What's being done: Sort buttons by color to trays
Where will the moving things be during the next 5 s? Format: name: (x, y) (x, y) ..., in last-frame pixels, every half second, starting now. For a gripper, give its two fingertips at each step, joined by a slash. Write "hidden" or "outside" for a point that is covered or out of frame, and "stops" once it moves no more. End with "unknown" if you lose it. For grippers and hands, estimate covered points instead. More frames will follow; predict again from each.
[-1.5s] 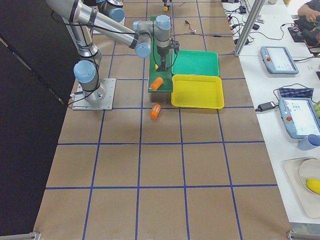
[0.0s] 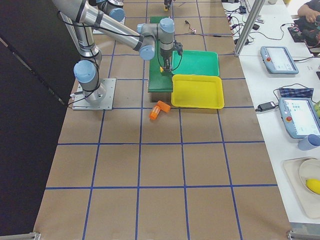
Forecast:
yellow push button: (165, 70) (181, 72) (185, 79) (186, 82) stops
green push button: hidden hidden hidden hidden (166, 59) (166, 61) (166, 62) (166, 64) (166, 65) (166, 67) (166, 68)
yellow push button: (166, 8) (168, 5) (165, 13) (164, 19) hidden hidden hidden hidden hidden hidden hidden
robot's left gripper: (168, 8)/(165, 11) (168, 5)/(167, 9) (166, 9)/(168, 13) (162, 18)/(164, 23) (166, 13)/(167, 19) outside/(172, 1) outside outside stops
robot's right gripper: (165, 67)/(166, 71) (182, 71)/(183, 75) (186, 74)/(187, 79) (180, 68)/(182, 77) (167, 64)/(170, 73) (165, 66)/(171, 74) (164, 66)/(171, 74) (163, 65)/(171, 72) (161, 67)/(174, 69) (161, 68)/(174, 67) (160, 69)/(173, 69)

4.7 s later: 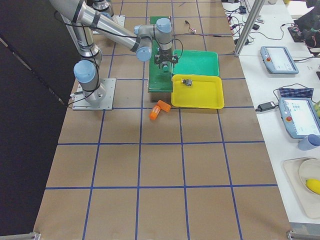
green push button: (166, 67) (166, 68) (167, 69) (170, 69) (178, 69) (186, 68) stops
green push button: hidden hidden hidden hidden hidden (162, 58) (162, 59) (162, 61) (163, 63) (163, 64) (163, 66)
robot's right gripper: (160, 68)/(173, 68) (160, 70)/(173, 70) (161, 71)/(172, 71) (167, 71)/(171, 71) (178, 66)/(182, 65) (186, 62)/(192, 61) (183, 63)/(195, 61) (181, 65)/(194, 68) (169, 63)/(176, 71) (161, 62)/(163, 72) (160, 63)/(161, 74)

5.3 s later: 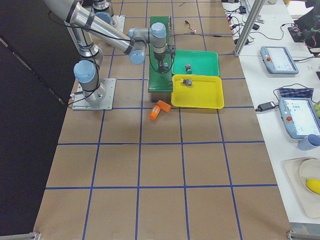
green push button: (163, 67) (163, 68) (169, 65) (179, 60) (190, 59) (201, 58) (204, 58) stops
yellow push button: hidden hidden hidden (163, 52) (163, 53) (163, 55) (163, 57) (163, 58) (163, 60) (163, 61) (163, 62)
robot's right gripper: (160, 63)/(161, 73) (161, 65)/(161, 73) (164, 66)/(164, 70) (181, 56)/(183, 61) (189, 52)/(192, 62) (182, 54)/(185, 64) (167, 60)/(173, 67) (159, 63)/(170, 67) (157, 67)/(170, 68) stops

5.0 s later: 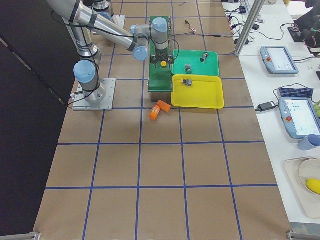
yellow push button: (163, 62) (163, 64) (163, 65) (163, 67) (169, 69) (176, 72) (183, 77) (193, 87) (199, 92) (200, 93) (201, 93)
robot's right gripper: (156, 68)/(169, 68) (156, 68)/(169, 69) (156, 69)/(169, 69) (157, 69)/(168, 69) (159, 70)/(168, 70) (166, 70)/(171, 70) (184, 79)/(189, 79) (189, 84)/(196, 84) (185, 78)/(198, 80) (173, 57)/(185, 62) (162, 44)/(167, 53)

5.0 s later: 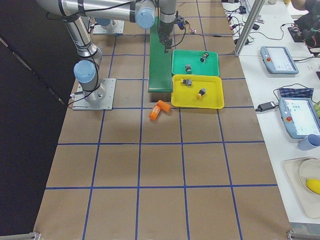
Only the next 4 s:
robot's right gripper: (162, 43)/(166, 53) (161, 34)/(160, 44) (163, 34)/(161, 44) (162, 34)/(160, 44) stops

